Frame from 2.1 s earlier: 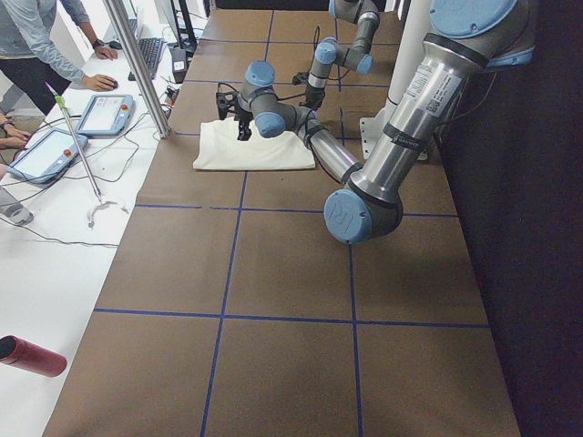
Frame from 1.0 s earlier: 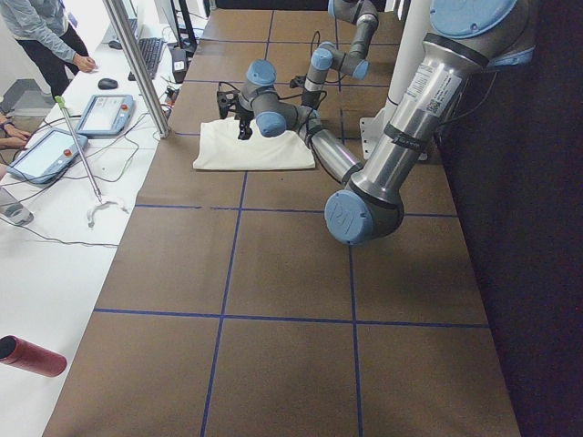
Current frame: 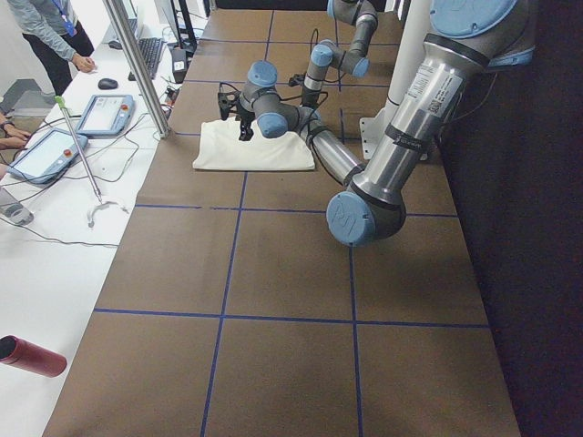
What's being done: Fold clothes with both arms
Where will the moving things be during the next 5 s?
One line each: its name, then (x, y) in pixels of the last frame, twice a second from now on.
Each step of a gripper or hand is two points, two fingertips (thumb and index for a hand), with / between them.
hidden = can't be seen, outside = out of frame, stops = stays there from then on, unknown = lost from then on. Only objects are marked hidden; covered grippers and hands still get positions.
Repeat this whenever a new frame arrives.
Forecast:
cream cloth garment: (255, 146) (263, 142) (271, 138) (272, 137) (272, 137) (272, 137) (272, 137) (272, 137) (276, 136) (281, 135) (287, 133)
hand of person in dark shirt on the right: (24, 133)/(30, 139) (34, 124)/(40, 129) (45, 114)/(50, 118) (51, 109)/(56, 113) (55, 105)/(61, 109) stops
robot's left gripper: (241, 140)/(238, 122) (264, 137)/(259, 119) (286, 144)/(279, 128) (300, 151)/(292, 136) (312, 157)/(304, 143) (326, 161)/(317, 148) (332, 166)/(324, 155) (331, 166)/(327, 160) (330, 161)/(330, 161) (336, 136)/(336, 135) (336, 120)/(336, 120)
robot's right gripper: (301, 124)/(302, 124) (313, 116)/(314, 116) (320, 115)/(320, 115) (320, 114)/(321, 114) (320, 114)/(321, 113) (320, 113)/(321, 113) (320, 113)/(321, 113) (320, 113)/(321, 113) (320, 113)/(321, 112) (332, 106)/(333, 106) (329, 95)/(329, 95)

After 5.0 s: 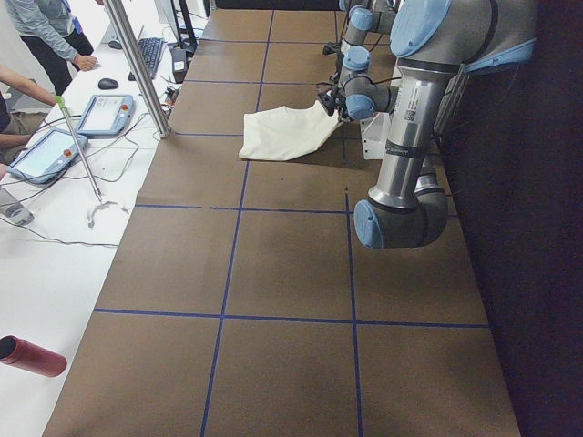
cream cloth garment: (287, 133) (277, 135) (272, 136) (267, 137) (262, 137) stops
hand of person in grey shirt on the left: (93, 59)/(98, 64) (91, 58)/(95, 63) (90, 59)/(94, 64) (91, 63)/(95, 68) (97, 75)/(106, 80) (102, 78)/(111, 82) (107, 79)/(116, 83) stops
hand of person in grey shirt, with wristwatch on the right: outside (133, 40)/(143, 41) (135, 40)/(145, 41) (130, 42)/(140, 43) (100, 53)/(110, 54) (94, 56)/(104, 58) stops
robot's left gripper: (335, 120)/(335, 120) (298, 121)/(298, 121) (260, 127)/(260, 126) (242, 138)/(242, 137) (229, 141)/(229, 141) (216, 142)/(213, 132) (220, 147)/(218, 137) (228, 159)/(227, 151) (239, 157)/(239, 157) (251, 153)/(251, 153) (267, 152)/(267, 152)
robot's right gripper: (328, 95)/(328, 94) (295, 94)/(296, 94) (269, 103)/(270, 102) (257, 111)/(258, 111) (247, 113)/(248, 113) (240, 111)/(243, 110) (241, 110)/(241, 110) (238, 106)/(238, 106) (241, 105)/(241, 105) (257, 118)/(257, 118) (263, 124)/(263, 124)

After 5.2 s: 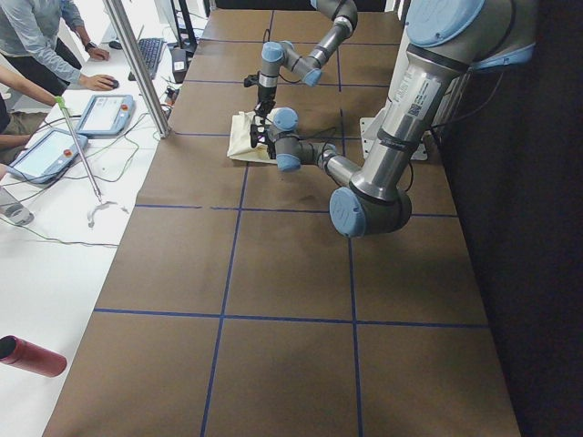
robot's left gripper: (273, 151)/(273, 151) (288, 155)/(288, 155) (301, 147)/(301, 147) (288, 136)/(288, 136) (284, 147)/(284, 147) (283, 157)/(283, 157) (267, 163)/(267, 163) (247, 181)/(247, 181) (212, 223)/(212, 222) (199, 270)/(199, 270) (223, 304)/(233, 281)
robot's right gripper: (262, 125)/(262, 125) (259, 125)/(259, 125) (255, 122)/(255, 122) (253, 120)/(253, 120) (252, 120)/(252, 120) (250, 118)/(250, 118) (246, 111)/(246, 111) (246, 83)/(246, 83) (254, 40)/(254, 40) (273, 14)/(273, 14) (289, 6)/(289, 5)

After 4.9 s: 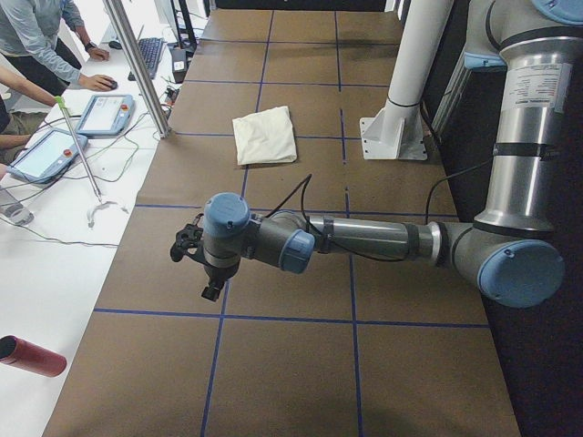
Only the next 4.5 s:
hand of person in grey shirt on the left: (108, 79)/(116, 84) (104, 77)/(110, 83) (101, 74)/(105, 83) (87, 64)/(92, 73) (69, 51)/(76, 60) (52, 38)/(60, 47) (46, 41)/(54, 50) (46, 45)/(53, 55) stops
hand of person in dark shirt on the right: (58, 102)/(65, 106) (58, 102)/(65, 106) (58, 102)/(65, 106) (71, 98)/(78, 100) (87, 93)/(96, 93) (103, 87)/(113, 85) (108, 86)/(118, 83) stops
robot's left gripper: (220, 299)/(228, 284) (228, 304)/(236, 272) (240, 303)/(247, 271) (248, 282)/(257, 252) (254, 284)/(262, 253) (256, 282)/(264, 252) (248, 275)/(258, 245) (244, 270)/(254, 241) stops

